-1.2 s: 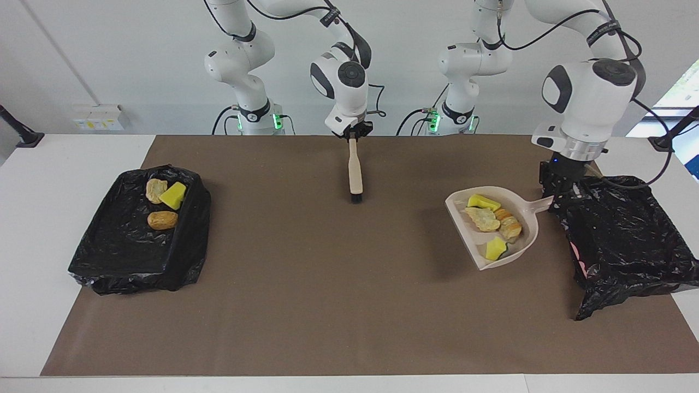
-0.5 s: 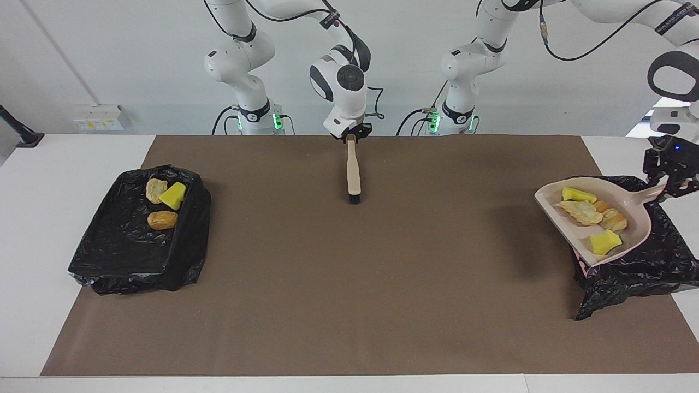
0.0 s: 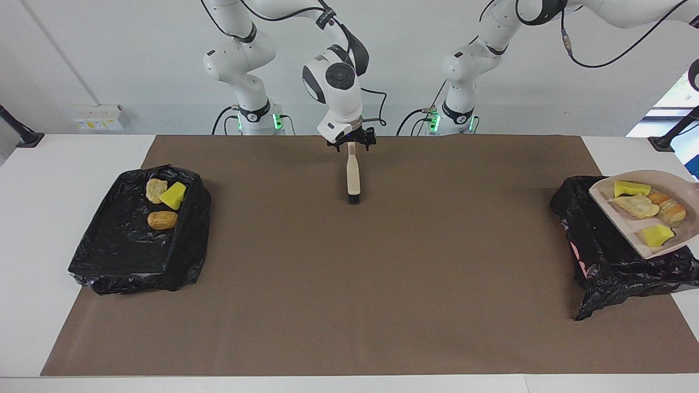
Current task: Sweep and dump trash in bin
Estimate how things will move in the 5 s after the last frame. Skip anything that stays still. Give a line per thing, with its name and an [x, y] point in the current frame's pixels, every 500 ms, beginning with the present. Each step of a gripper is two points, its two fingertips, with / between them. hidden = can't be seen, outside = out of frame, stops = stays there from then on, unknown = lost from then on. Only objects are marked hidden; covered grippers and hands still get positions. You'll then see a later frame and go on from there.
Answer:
beige dustpan: [649, 211] [665, 203] [676, 200] [679, 199] [627, 217] [567, 237] [502, 256] [441, 263] [400, 267] [376, 273] [362, 278]
long yellow sponge piece: [631, 189] [630, 186] [611, 196] stops
yellow sponge chunk: [656, 235] [663, 230] [639, 236] stops
pale flat food scrap: [637, 206] [638, 204] [617, 216] stops
golden bread piece: [667, 207] [660, 205] [604, 222] stops
robot's left gripper: outside outside outside outside outside [624, 200]/[634, 209] [536, 210]/[547, 217] [451, 213]/[462, 217] [399, 215]/[410, 217] [371, 223]/[382, 224] [357, 232]/[368, 232]
robot's right gripper: [340, 150]/[366, 149] [294, 177]/[324, 179] [256, 173]/[290, 175] [215, 158]/[252, 162] [151, 131]/[189, 135] [147, 121]/[184, 125] stops

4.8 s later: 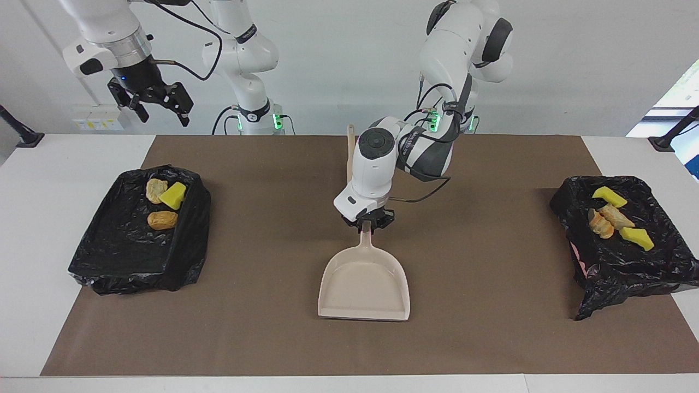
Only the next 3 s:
beige dustpan: [365, 279] [356, 277] [350, 275] stops
robot's left gripper: [360, 231]/[371, 232] [356, 231]/[367, 232] [347, 227]/[357, 228] [345, 228]/[363, 229] [374, 216]/[408, 217] [456, 167]/[494, 170] [518, 123]/[558, 128]

